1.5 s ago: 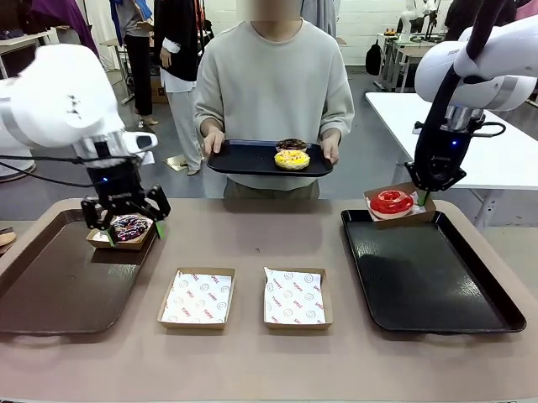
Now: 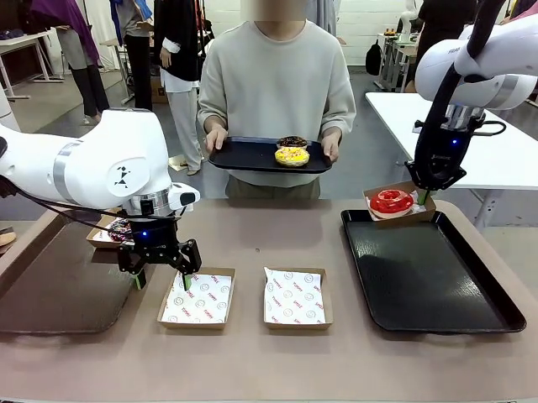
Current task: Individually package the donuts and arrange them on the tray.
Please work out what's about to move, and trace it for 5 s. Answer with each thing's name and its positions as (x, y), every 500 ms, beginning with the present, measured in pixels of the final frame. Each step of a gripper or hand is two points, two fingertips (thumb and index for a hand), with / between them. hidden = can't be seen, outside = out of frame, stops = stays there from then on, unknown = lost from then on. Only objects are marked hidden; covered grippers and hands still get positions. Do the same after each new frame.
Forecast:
red glazed donut: (392, 204) (388, 207) (386, 213) (382, 222) (376, 228) (373, 228) (372, 230) stops
paper-lined cardboard box: (399, 204) (396, 207) (394, 213) (389, 222) (382, 228) (380, 228) (380, 231) (381, 236) stops
robot's left gripper: (187, 288)/(145, 287) (187, 287)/(146, 285) (189, 291)/(147, 289) (188, 295)/(147, 292) (189, 294)/(147, 292) (188, 294)/(147, 292) (190, 294)/(150, 292) (188, 299)/(154, 297) (178, 299)/(163, 298) (171, 298)/(170, 298) (173, 291)/(172, 291)
robot's right gripper: (422, 203)/(422, 203) (421, 202)/(420, 202) (418, 208)/(417, 208) (414, 217)/(413, 217) (406, 223)/(406, 223) (404, 223)/(403, 223) (402, 223)/(401, 223) (415, 222)/(388, 221) (417, 223)/(387, 221) (419, 220)/(384, 218) (424, 207)/(390, 198)

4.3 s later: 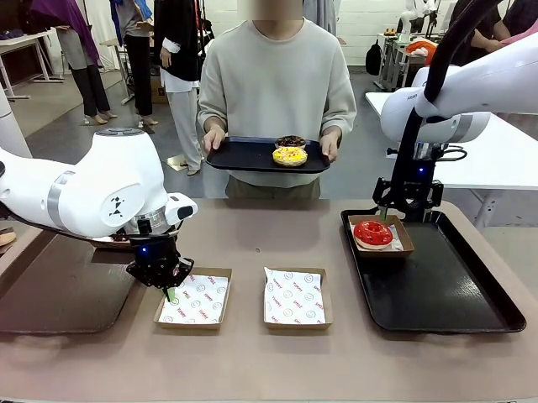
paper-lined cardboard box: (194, 298) (196, 294) (201, 266) (207, 221) (214, 196) stops
chocolate sprinkled donut: (290, 144) (290, 144) (289, 143) (288, 142) (287, 140) (285, 141) (283, 143) (279, 132) (247, 147) (235, 163) (230, 177)
hand on the left: (215, 149)/(207, 154) (215, 147)/(206, 154) (214, 147)/(206, 153) (214, 145)/(205, 151) (214, 142)/(204, 148) (246, 142)/(250, 145) (278, 143)/(296, 143) (277, 136)/(293, 133) (242, 148)/(262, 143) (225, 151)/(237, 149) (213, 152)/(217, 154)
robot's left gripper: (172, 298)/(169, 298) (171, 297)/(171, 297) (174, 263)/(173, 263) (182, 211)/(181, 211) (189, 192)/(189, 192) stops
robot's right gripper: (419, 221)/(384, 218) (419, 216)/(384, 212) (456, 194)/(428, 172) (507, 205)/(489, 171) (530, 215)/(528, 174) (512, 224)/(518, 184) stops

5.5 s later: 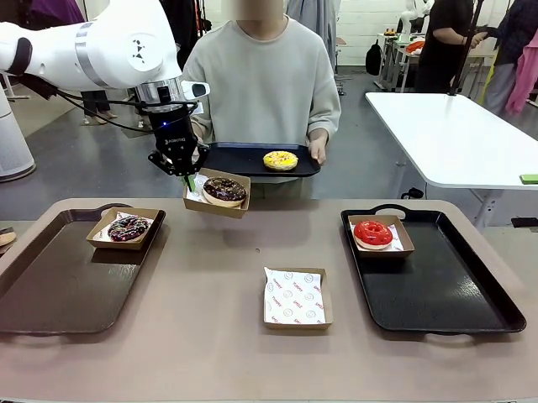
paper-lined cardboard box: (217, 193) (217, 193) (201, 192) (121, 203) (91, 225) (74, 240) (75, 240) (73, 243) (68, 255) (70, 263) (74, 266)
chocolate sprinkled donut: (224, 191) (224, 191) (209, 191) (133, 204) (103, 225) (87, 239) (87, 239) (86, 242) (82, 254) (83, 262) (86, 265)
robot's left gripper: (191, 189)/(191, 189) (191, 189)/(191, 189) (173, 185)/(173, 185) (100, 194)/(100, 194) (63, 223)/(63, 223) (47, 239)/(47, 239) (48, 237)/(48, 237) (47, 238)/(46, 239) (41, 254)/(40, 254) (41, 259)/(41, 259) (45, 259)/(45, 259)
robot's right gripper: (512, 222)/(519, 181) (512, 222)/(519, 181) (503, 212)/(500, 175) (446, 195)/(423, 165) (392, 226)/(359, 208) (384, 239)/(349, 224) (384, 238)/(350, 222) (382, 240)/(347, 226) (364, 264)/(324, 259) (361, 269)/(320, 268) (362, 274)/(320, 272)

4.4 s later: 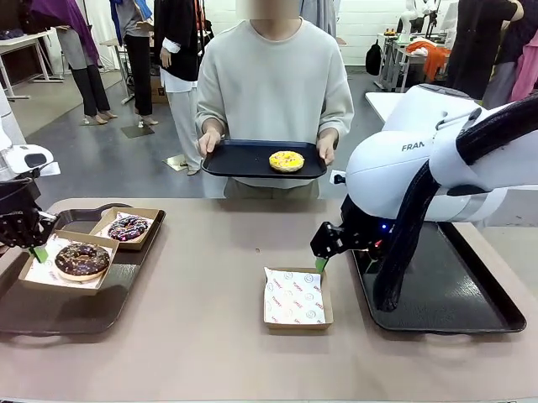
paper-lined cardboard box: (69, 262) (73, 265) (77, 269) (81, 272) (85, 272) (88, 271) (92, 272) (93, 273) stops
paper-lined cardboard box: (297, 298) (297, 298) (297, 298) (297, 298) (297, 298) (297, 298) (297, 298) (297, 298) (297, 298) (295, 294) (292, 275)
chocolate sprinkled donut: (82, 261) (86, 264) (89, 268) (92, 271) (96, 271) (100, 270) (104, 271) stops
robot's left gripper: (41, 260)/(41, 260) (43, 259)/(42, 259) (52, 264)/(52, 264) (52, 270)/(51, 270) (55, 269)/(55, 269) (61, 267)/(60, 267) (67, 267)/(66, 267) (74, 267)/(61, 267) (79, 264)/(54, 265) (83, 261)/(46, 262) (79, 250)/(42, 260)
robot's right gripper: (360, 270)/(319, 268) (362, 271)/(320, 269) (357, 288)/(314, 287) (350, 302)/(307, 302) (348, 302)/(305, 301) (352, 303)/(309, 300) (349, 302)/(307, 298) (333, 305)/(319, 304) (326, 305)/(325, 305) (326, 305)/(325, 305) (323, 287)/(322, 287)

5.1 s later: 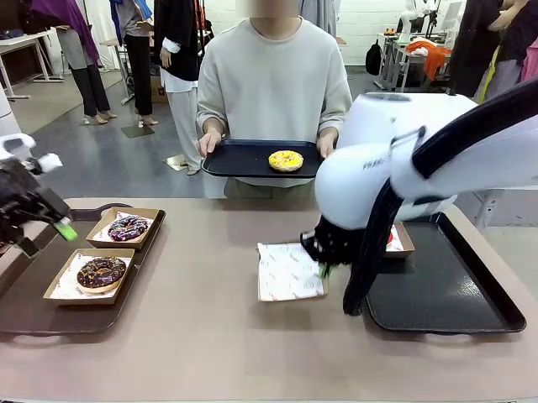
paper-lined cardboard box: (292, 271) (287, 232) (283, 193) (282, 172) (284, 169) (284, 169) (284, 169) (284, 170) (284, 170) (294, 170) (326, 177)
yellow sprinkled donut: (286, 160) (286, 160) (286, 159) hidden hidden hidden (275, 150) (280, 167) (282, 170) (291, 171) (322, 179)
small black serving tray: (264, 159) (264, 158) (264, 157) (263, 158) (262, 161) (261, 162) (261, 161) (263, 163) (260, 165) (254, 166) (252, 165)
hand on the left: (210, 152)/(203, 157) (211, 149)/(202, 158) (212, 146)/(201, 159) (237, 140)/(226, 153) (277, 141)/(276, 147) (284, 146)/(285, 150) (290, 141)/(278, 149) (294, 149)/(286, 162) (237, 143)/(225, 154) (199, 156)/(191, 165) (196, 157)/(189, 163)
hand on the right: (323, 156)/(328, 163) (323, 156)/(328, 162) (323, 155)/(328, 161) (322, 156)/(327, 162) (321, 158)/(325, 164) (321, 159)/(325, 165) (321, 159)/(325, 165) (321, 159)/(325, 165) (318, 159)/(323, 166) (311, 158)/(317, 165) (307, 154)/(315, 160)
robot's left gripper: (69, 240)/(36, 255) outside outside outside stops
robot's right gripper: (324, 275)/(323, 275) (333, 219)/(333, 219) (318, 187)/(317, 187) (310, 169)/(310, 169) (313, 169)/(313, 169) (312, 168)/(311, 168) (312, 168)/(311, 168) (312, 168)/(311, 168) (312, 168)/(311, 168) (312, 168)/(312, 168) (356, 169)/(355, 169)

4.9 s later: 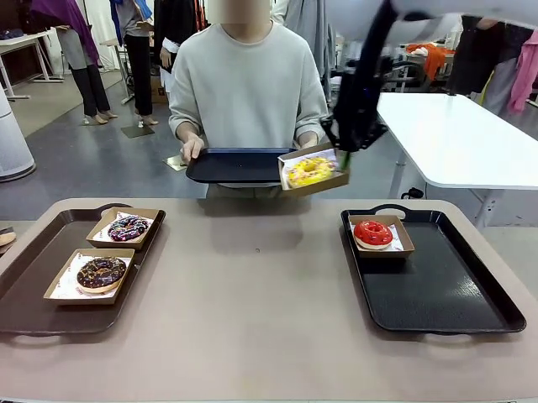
paper-lined cardboard box: (314, 170) (376, 207) (405, 236) (422, 243) (422, 246) (419, 260) (414, 275) (409, 283) stops
yellow sprinkled donut: (310, 171) (367, 209) (399, 240) (415, 248) (415, 250) (413, 265) (408, 280) (403, 288) stops
small black serving tray: (250, 165) (259, 162) (299, 153) (348, 139) (375, 134) (407, 135) (422, 136) (444, 145) (455, 149) stops
hand on the left: (195, 157)/(187, 164) (202, 155)/(197, 162) (245, 154)/(241, 161) (308, 150)/(303, 154) (358, 148)/(350, 152) (411, 151)/(403, 156) (440, 153)/(433, 159) (459, 160)/(454, 166) (468, 162)/(463, 168) stops
hand on the right: (305, 154)/(314, 160) (313, 155)/(320, 160) (336, 142)/(346, 145) (361, 123)/(374, 126) (370, 118)/(384, 119) (385, 120)/(399, 120) (398, 118)/(410, 119) (415, 127)/(427, 130) (423, 131)/(435, 133) stops
robot's right gripper: (343, 167)/(343, 167) (407, 206)/(407, 205) (450, 239)/(449, 238) (455, 240)/(454, 240) (455, 239)/(454, 239) (453, 260)/(453, 260) (446, 276)/(446, 276) (448, 282)/(429, 280) (453, 279)/(425, 276) (463, 276)/(419, 271) (473, 251)/(439, 239)

